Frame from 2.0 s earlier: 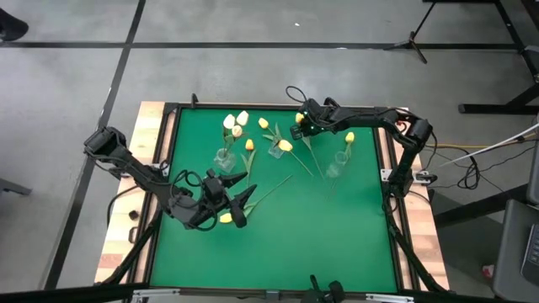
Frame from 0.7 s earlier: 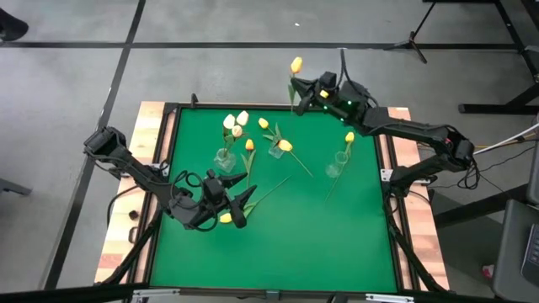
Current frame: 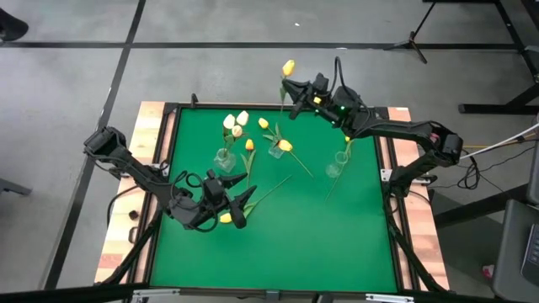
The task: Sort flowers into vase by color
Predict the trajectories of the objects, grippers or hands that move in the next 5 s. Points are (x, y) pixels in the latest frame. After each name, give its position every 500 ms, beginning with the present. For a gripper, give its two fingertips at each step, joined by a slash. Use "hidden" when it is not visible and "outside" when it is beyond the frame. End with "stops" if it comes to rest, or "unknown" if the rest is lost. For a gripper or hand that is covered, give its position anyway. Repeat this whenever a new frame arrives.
yellow tulip: (284, 89) (280, 96) (282, 102) (281, 109) (278, 117) (281, 119) (289, 114) (287, 117) stops
robot's right gripper: (283, 81)/(283, 81) (279, 87)/(280, 86) (281, 93)/(281, 93) (281, 100)/(281, 99) (276, 108)/(277, 107) (275, 111)/(279, 107) (286, 99)/(291, 93) (283, 107)/(287, 100) (283, 122)/(290, 111) (296, 122)/(303, 110) (305, 170)/(309, 158)

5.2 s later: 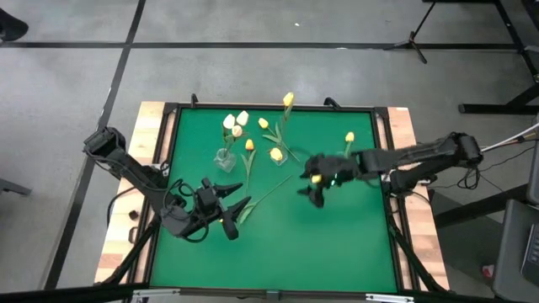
yellow-orange tulip: (248, 165) (248, 165) (248, 165) (248, 165) (248, 166) (245, 167) (243, 168) (245, 169) (249, 162) (253, 148) (257, 133)
yellow tulip: (252, 204) (252, 204) (252, 204) (252, 204) (255, 202) (264, 199) (270, 197) (273, 197) (274, 191) (280, 184) (289, 182)
robot's left gripper: (243, 185)/(251, 198) (236, 188)/(244, 200) (229, 191)/(237, 203) (227, 195)/(234, 207) stops
robot's right gripper: (297, 191)/(301, 178) (267, 213)/(269, 197) (243, 198)/(253, 186) (243, 187)/(255, 177) (243, 186)/(254, 178) (250, 185)/(255, 182) (253, 186)/(253, 186) (256, 183)/(256, 183) (257, 177)/(257, 177) (261, 163)/(261, 163) (265, 151)/(265, 151)

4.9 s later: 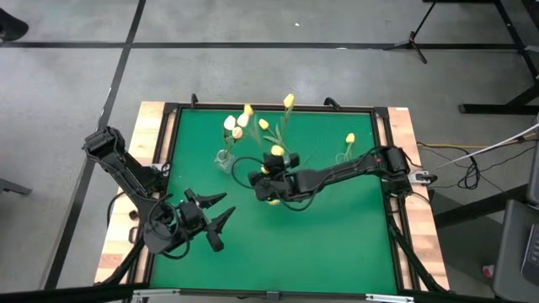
yellow tulip: (278, 151) (276, 148) (273, 145) (266, 139) stops
yellow-orange tulip: (257, 136) (256, 123) (252, 110) (249, 97) (287, 80) (306, 84) (296, 102) (287, 120) (284, 135) (282, 151) (279, 161)
yellow tulip: (288, 179) (292, 190) stops
robot's left gripper: (227, 195)/(235, 208) (227, 195)/(235, 208) (227, 195)/(235, 208) (227, 195)/(235, 208) (226, 195)/(234, 208) (228, 192)/(236, 204) (229, 190)/(237, 202) (230, 189)/(238, 201) (260, 176)/(266, 188) (263, 172)/(268, 181) (276, 176)/(277, 192)
robot's right gripper: (264, 154)/(264, 154) (266, 142)/(266, 142) (260, 133)/(260, 133) (266, 122)/(266, 122) (290, 119)/(290, 119) (346, 119)/(346, 119) (329, 139)/(329, 139) (288, 142)/(288, 142) (289, 178)/(289, 178) stops

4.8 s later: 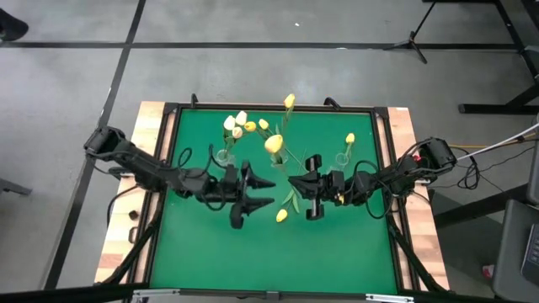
yellow-orange tulip: (280, 160) (277, 162) (272, 164) (267, 166) (263, 167) (264, 161) (267, 161) (273, 164) (276, 170) (279, 176) (281, 179)
robot's left gripper: (275, 186)/(273, 201) (278, 170)/(277, 186) (278, 168)/(277, 183) (280, 171)/(279, 184) (279, 173)/(279, 183) (279, 175)/(279, 176) (280, 175)/(280, 176) (280, 177)/(280, 178) (279, 182)/(279, 182) (277, 188)/(277, 188) (276, 193)/(276, 193)
robot's right gripper: (290, 178)/(290, 178) (288, 179)/(288, 179) (286, 180)/(286, 180) (279, 182)/(279, 182) (278, 183)/(278, 183) (277, 177)/(277, 176) (273, 181)/(276, 171) (269, 184)/(272, 175) (269, 186)/(273, 177) (268, 191)/(271, 183) (267, 194)/(270, 185)

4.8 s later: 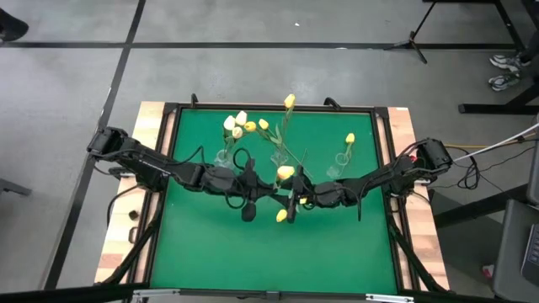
yellow-orange tulip: (281, 179) (281, 179) (281, 179) (279, 177) (280, 166) (287, 137) (294, 117) (289, 116) (286, 121) stops
robot's left gripper: (277, 192)/(277, 192) (276, 193)/(276, 193) (276, 192)/(276, 192) (276, 190)/(276, 193) (271, 181)/(273, 192) (262, 187)/(264, 199) (258, 191)/(260, 204) (259, 193)/(260, 207) (250, 184)/(252, 198) (247, 184)/(250, 198) (246, 184)/(249, 198)
robot's right gripper: (268, 193)/(270, 184) (268, 193)/(270, 185) (268, 191)/(269, 189) (268, 190)/(268, 190) (269, 182)/(269, 182) (274, 152)/(274, 152) (286, 129)/(286, 129) (281, 132)/(281, 132) (279, 138)/(281, 136) (281, 144)/(286, 138) (297, 150)/(303, 144)

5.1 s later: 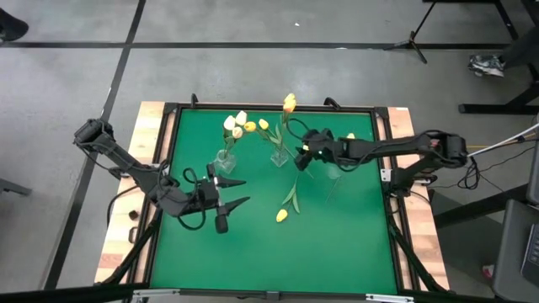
yellow tulip: (292, 193) (292, 193) (292, 193) (292, 193) (292, 193) (292, 193) (293, 193) (295, 191) (298, 180) (306, 171) (315, 163)
yellow tulip: (282, 144) (282, 144) (282, 144) (282, 144) (282, 144) (282, 144) (282, 144) (288, 141) (295, 122) (305, 104) (315, 88)
robot's left gripper: (246, 183)/(249, 197) (246, 183)/(249, 197) (246, 183)/(249, 196) (245, 182)/(249, 196) (245, 183)/(249, 196) (245, 183)/(249, 196) (245, 183)/(249, 196) (245, 183)/(248, 196) (245, 183)/(249, 196) (246, 183)/(249, 195) (264, 183)/(266, 197)
robot's right gripper: (296, 147)/(303, 142) (295, 155)/(300, 149) (295, 157)/(300, 151) (292, 161)/(297, 154) (291, 162)/(296, 155) (293, 161)/(296, 158) (297, 158)/(297, 158) (302, 154)/(302, 154) (309, 141)/(309, 141) (320, 126)/(320, 126) (327, 117)/(327, 117)

